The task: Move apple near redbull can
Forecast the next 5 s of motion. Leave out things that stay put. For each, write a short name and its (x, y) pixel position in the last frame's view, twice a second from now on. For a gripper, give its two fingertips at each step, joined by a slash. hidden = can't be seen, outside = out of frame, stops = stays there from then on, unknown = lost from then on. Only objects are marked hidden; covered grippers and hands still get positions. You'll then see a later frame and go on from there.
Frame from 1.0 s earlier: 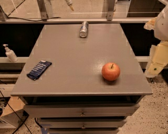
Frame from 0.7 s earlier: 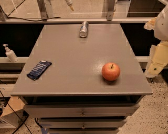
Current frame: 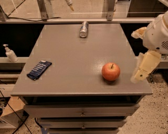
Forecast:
red apple: (111, 72) (111, 72) (111, 72) (111, 73) (114, 68) (117, 60) (115, 54) (113, 49) (108, 42) (103, 38) (99, 36)
robot gripper with yellow fingers: (134, 80)/(132, 35) (121, 86)/(120, 44) (111, 88)/(111, 54) (105, 86)/(107, 63) (109, 76)/(110, 60) (111, 68)/(113, 53) (109, 62)/(111, 47) (106, 55)/(109, 42) (100, 47)/(104, 35) (95, 42)/(99, 32) (92, 40)/(96, 31)

